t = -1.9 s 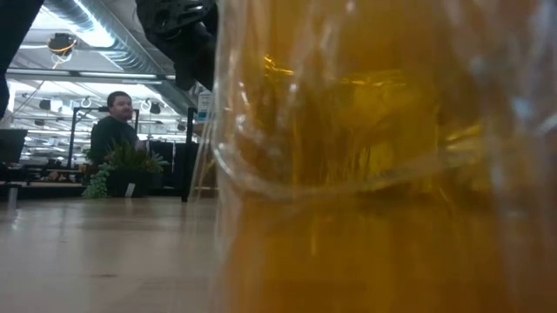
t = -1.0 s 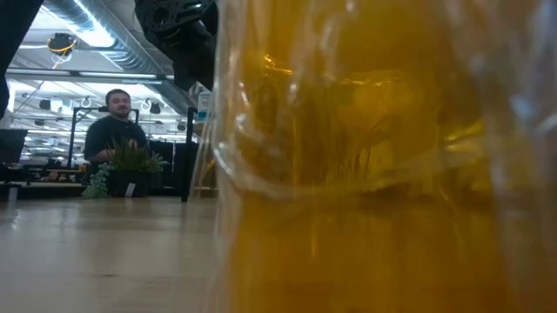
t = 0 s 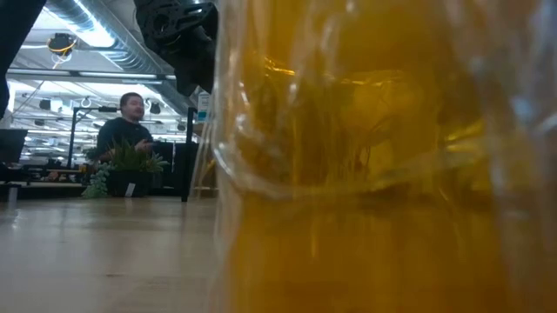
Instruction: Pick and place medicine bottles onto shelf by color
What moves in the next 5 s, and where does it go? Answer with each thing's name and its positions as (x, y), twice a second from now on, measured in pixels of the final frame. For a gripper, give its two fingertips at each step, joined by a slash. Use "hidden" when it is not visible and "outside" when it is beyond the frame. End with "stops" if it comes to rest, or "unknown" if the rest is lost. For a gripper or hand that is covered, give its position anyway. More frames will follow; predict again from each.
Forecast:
left gripper: (237, 110)/(225, 108) (238, 107)/(223, 105) (238, 104)/(221, 103) outside (259, 76)/(244, 78) (258, 90)/(242, 91) (258, 97)/(243, 97) (258, 100)/(244, 100) stops

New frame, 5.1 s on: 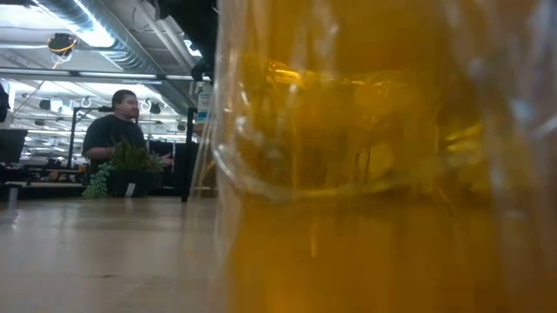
left gripper: (258, 103)/(245, 103) (259, 95)/(245, 95) (261, 88)/(245, 88) (263, 80)/(245, 80) outside outside outside outside outside outside outside

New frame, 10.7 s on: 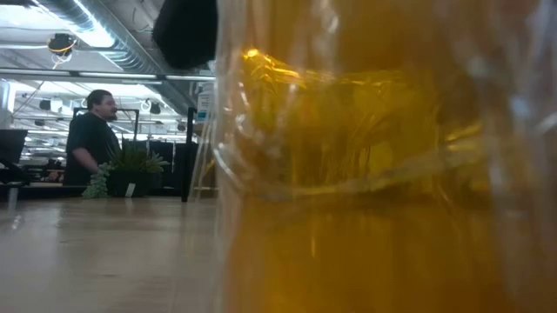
amber pill bottle with white cap: (390, 158) (381, 158) (372, 158) (357, 156) (308, 156) (299, 172) (216, 177) (150, 181) stops
right gripper: outside outside outside outside (422, 178)/(318, 161) (376, 207)/(289, 178) (346, 217)/(273, 184) (330, 205)/(265, 167) outside outside outside

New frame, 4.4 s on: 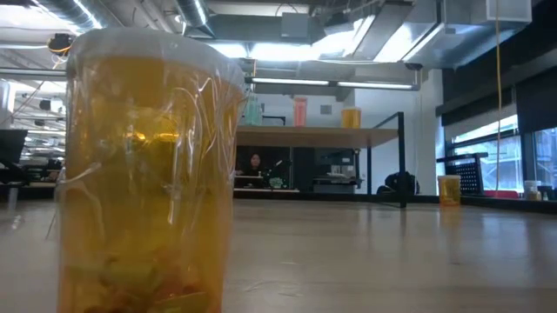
amber pill bottle with white cap: (150, 181) (150, 181) (150, 181) (150, 181) (150, 181) (150, 180) (150, 176) (149, 172) (149, 167) (148, 164) (194, 107)
right gripper: outside outside outside outside (188, 90)/(144, 108) (182, 85)/(145, 105) (174, 94)/(150, 108) (179, 88)/(152, 103) (184, 82)/(154, 99) (186, 80)/(155, 97) outside

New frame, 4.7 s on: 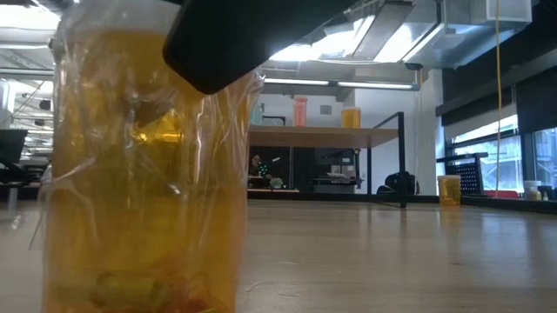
amber pill bottle with white cap: (148, 163) (225, 70) (303, 0) (337, 0) (344, 14) (351, 37) (351, 70) (352, 103) (354, 111) stops
right gripper: (185, 80)/(155, 97) outside outside outside outside (352, 20)/(346, 25) (351, 56)/(350, 60) (349, 92)/(355, 94) (350, 101)/(357, 102) stops

